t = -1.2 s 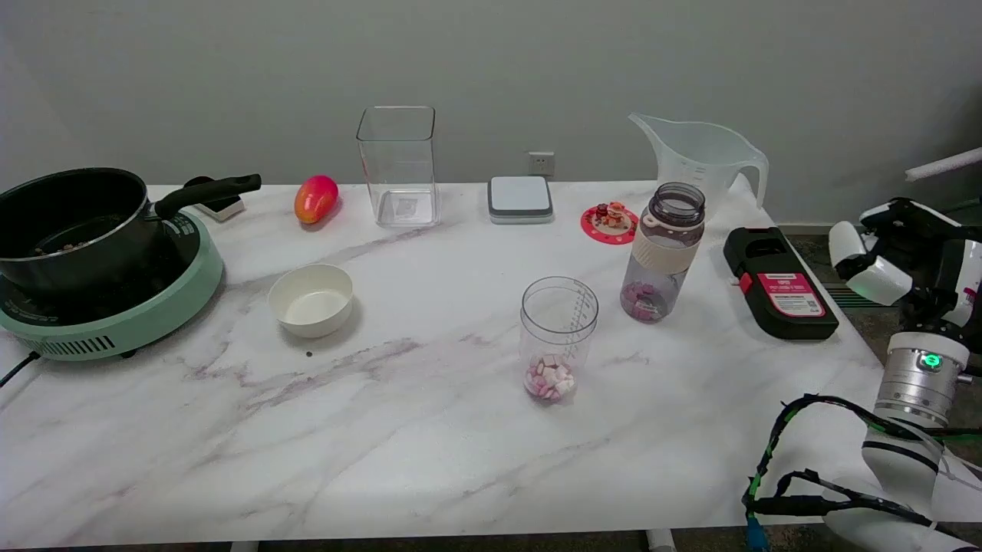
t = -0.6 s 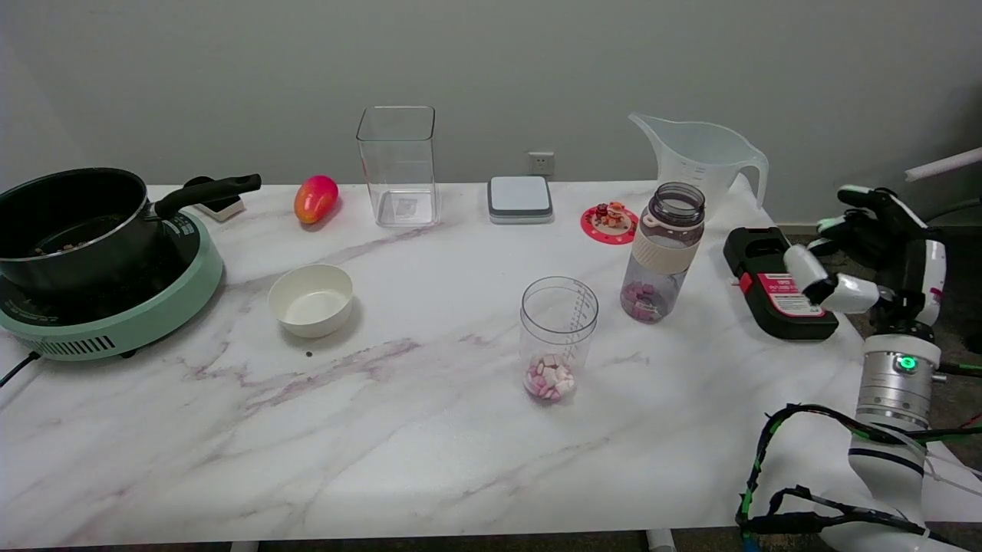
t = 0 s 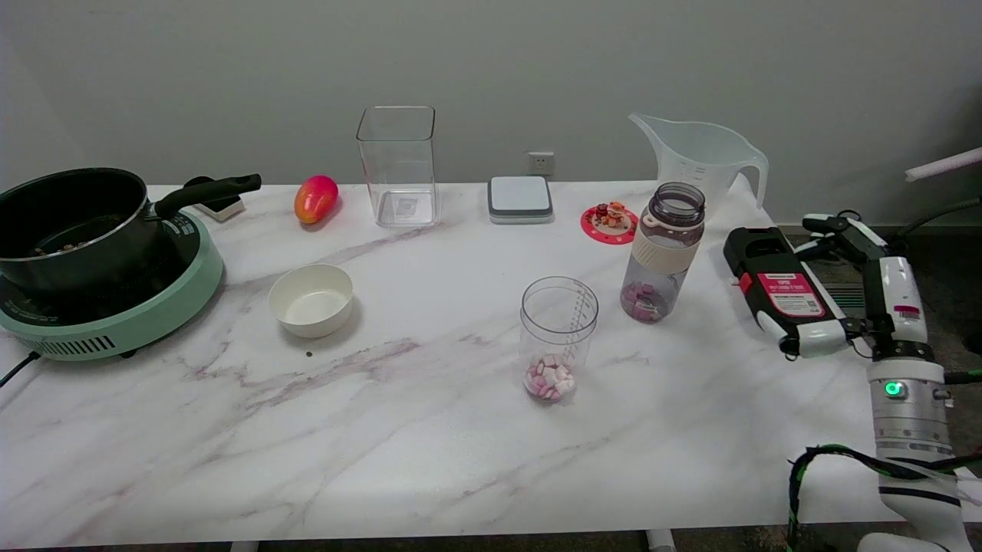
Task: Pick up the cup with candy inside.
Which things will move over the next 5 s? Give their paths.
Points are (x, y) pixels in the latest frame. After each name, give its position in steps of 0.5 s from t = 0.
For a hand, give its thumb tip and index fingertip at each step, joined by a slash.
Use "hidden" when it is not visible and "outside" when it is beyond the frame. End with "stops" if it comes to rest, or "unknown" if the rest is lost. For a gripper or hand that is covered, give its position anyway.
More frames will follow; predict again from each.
white and black robot hand: (759, 314)/(804, 222) (746, 334)/(787, 253) (714, 355)/(753, 281) (662, 361)/(697, 294) (618, 371)/(651, 290) (594, 381)/(625, 280) (581, 384)/(607, 269) (564, 376)/(585, 264) (545, 363)/(562, 263) (529, 351)/(543, 267) (519, 341)/(534, 272)

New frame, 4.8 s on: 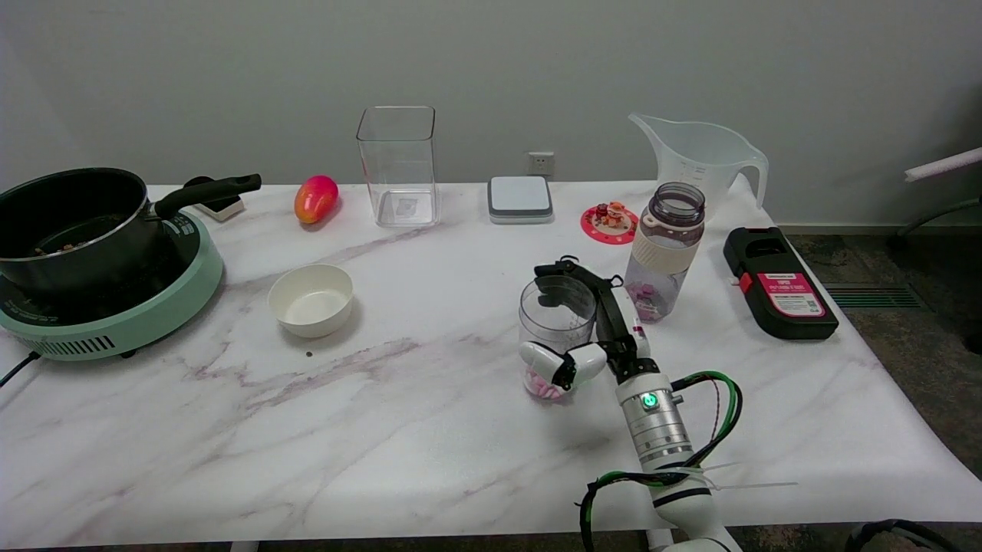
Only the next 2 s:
clear cup with candy: (554, 336) (551, 330) (549, 330) (560, 313) (554, 250)
white and black robot hand: (522, 347)/(535, 270) (514, 333)/(532, 276) (509, 336)/(534, 276) (519, 316)/(545, 259) (514, 253)/(540, 195)

